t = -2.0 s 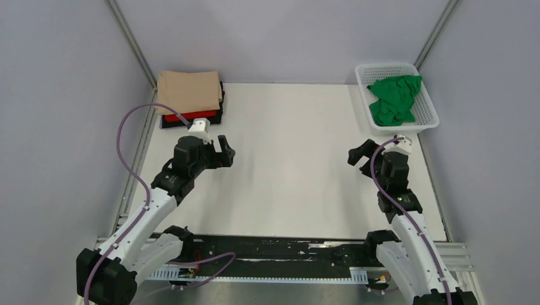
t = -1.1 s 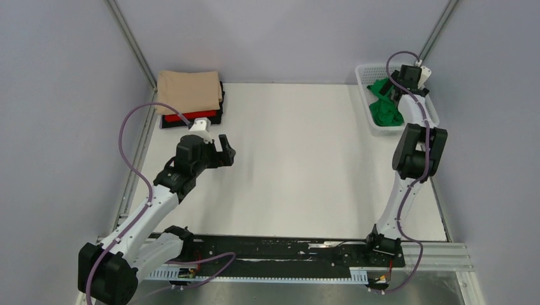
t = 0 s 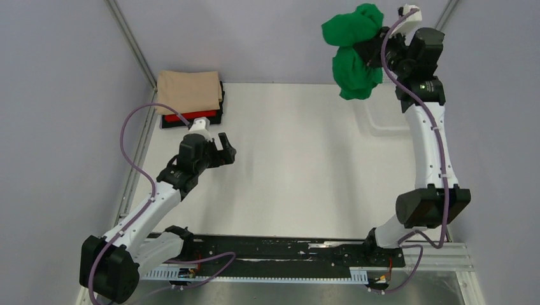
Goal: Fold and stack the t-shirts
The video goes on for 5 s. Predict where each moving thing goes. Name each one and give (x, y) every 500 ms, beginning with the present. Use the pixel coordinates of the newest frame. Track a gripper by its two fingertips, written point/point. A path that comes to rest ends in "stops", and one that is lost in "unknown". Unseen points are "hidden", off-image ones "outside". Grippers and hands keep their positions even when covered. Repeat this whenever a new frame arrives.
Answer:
green t-shirt: (354, 51) (280, 136) (298, 163) (298, 163) (298, 163) (298, 162) (299, 160) (283, 151) (275, 126) (312, 147) (283, 163)
robot's left gripper: (213, 153)/(234, 150) (210, 156)/(232, 152) (227, 169)/(247, 167) (248, 199)/(266, 205) (264, 193)/(265, 193) (255, 192)/(255, 192) (246, 174)/(246, 174) (217, 116)/(217, 116) (174, 79)/(174, 79) (130, 77)/(130, 77) (160, 71)/(160, 71)
robot's right gripper: (358, 46)/(361, 46) (298, 115)/(299, 114) (335, 150)/(355, 161) (302, 182)/(325, 184) (296, 192)/(318, 194) (299, 196)/(316, 198) (320, 183)/(321, 183) (360, 134)/(360, 135) (398, 90)/(398, 90) (459, 98)/(460, 97) (434, 73)/(436, 73)

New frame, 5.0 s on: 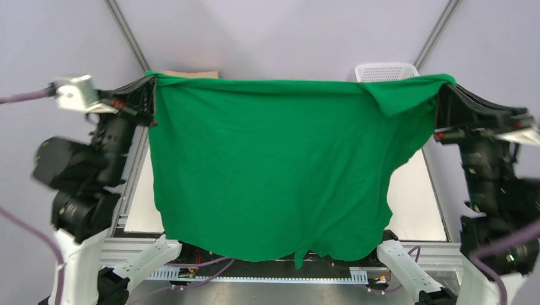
green t-shirt: (283, 163) (281, 175) (283, 172) (283, 172) (288, 180) (292, 188) (292, 189) (294, 193) (289, 195) stops
robot's left gripper: (156, 72)/(156, 72) (213, 113)/(213, 113) (212, 97)/(233, 95) (224, 146)/(244, 142) (225, 187)/(245, 182) (225, 200)/(245, 195) (247, 153)/(266, 151) (238, 185)/(258, 181) (229, 164)/(250, 158) (235, 166)/(255, 161) (232, 150)/(252, 144)
robot's right gripper: (440, 75)/(441, 75) (350, 101)/(351, 101) (324, 95)/(346, 101) (311, 144)/(331, 151) (318, 179)/(339, 189) (324, 188)/(346, 200) (324, 162)/(345, 173) (327, 159)/(347, 170) (320, 151)/(340, 161) (314, 142)/(334, 152) (310, 138)/(329, 148)

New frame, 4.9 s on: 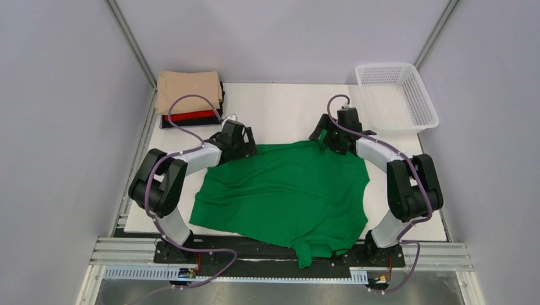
green t-shirt: (286, 194) (284, 193) (284, 193) (283, 191) (283, 190) (282, 190) (282, 189) (282, 186) stops
robot's left gripper: (235, 155)/(255, 149) (229, 118)/(247, 111) (221, 129)/(241, 123) (219, 157)/(239, 150) (222, 158)/(241, 149) (224, 146)/(243, 138) (225, 131)/(243, 122) (226, 117)/(244, 109) (224, 124)/(243, 116) (229, 142)/(247, 133) (232, 128)/(249, 119)
robot's right gripper: (311, 138)/(330, 147) (308, 136)/(327, 146) (304, 132)/(322, 142) (299, 101)/(315, 111) (307, 123)/(325, 132) (303, 131)/(321, 139) (299, 125)/(317, 134) (299, 107)/(316, 115) (309, 119)/(328, 127) (312, 142)/(331, 150) (310, 140)/(329, 148)

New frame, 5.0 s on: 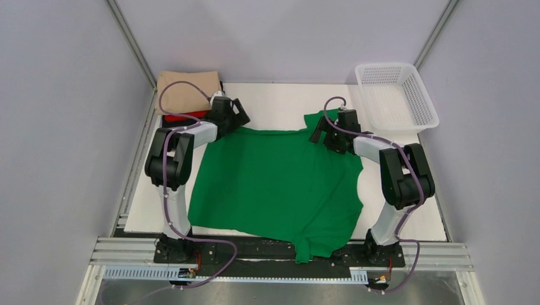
green t-shirt: (280, 183) (279, 179) (279, 179) (281, 177) (287, 162) (289, 156) stops
robot's left gripper: (232, 128)/(249, 119) (233, 107)/(251, 99) (240, 122)/(261, 118) (231, 153)/(251, 150) (235, 133)/(255, 129) (236, 133)/(256, 129) (207, 170)/(229, 162) (201, 199)/(215, 190) (204, 196)/(212, 191) (212, 185)/(212, 185) (210, 189)/(210, 189)
robot's right gripper: (310, 140)/(329, 148) (310, 139)/(329, 147) (316, 145)/(337, 153) (322, 149)/(344, 156) (328, 121)/(348, 130) (330, 122)/(350, 129) (331, 125)/(352, 133) (331, 135)/(352, 144) (332, 137)/(353, 146) (331, 152)/(354, 160) (321, 215)/(339, 218)

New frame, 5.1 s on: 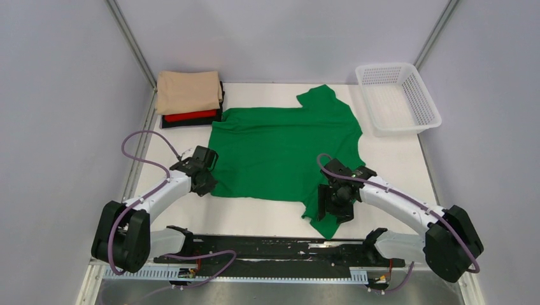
robot's left gripper: (210, 189)/(210, 189) (210, 190)/(210, 190) (206, 199)/(206, 199) (209, 209)/(209, 209) (219, 180)/(219, 180) (212, 161)/(212, 161) (211, 156)/(211, 155) (200, 142)/(218, 128) (214, 151)/(232, 140) (217, 170)/(236, 160) (215, 169)/(234, 160)
robot's right gripper: (319, 220)/(336, 222) (319, 226)/(327, 226) (331, 240)/(331, 240) (330, 243)/(331, 243) (326, 198)/(327, 198) (334, 167)/(335, 167) (335, 152)/(336, 152) (325, 126)/(346, 134) (314, 153)/(335, 161) (305, 148)/(324, 155) (298, 120)/(317, 127)

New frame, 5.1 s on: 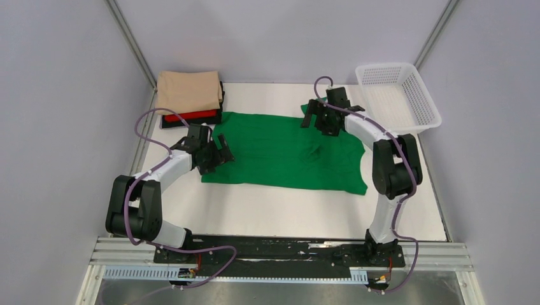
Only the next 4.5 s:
green t-shirt: (288, 149) (288, 149) (288, 149) (289, 154) (292, 170) (294, 182) stops
robot's left gripper: (215, 169)/(234, 159) (219, 165)/(237, 155) (219, 164)/(237, 154) (232, 160)/(250, 152) (233, 189)/(252, 182) (230, 194)/(250, 186) (214, 148)/(234, 140) (214, 146)/(230, 141) (218, 146)/(226, 144) (222, 145)/(222, 145)
robot's right gripper: (303, 126)/(323, 133) (291, 148)/(312, 152) (289, 138)/(311, 141) (311, 169)/(335, 172) (321, 191)/(346, 197) (326, 196)/(350, 203) (320, 159)/(344, 166) (327, 159)/(350, 167) (328, 159)/(351, 167) (330, 149)/(353, 158)

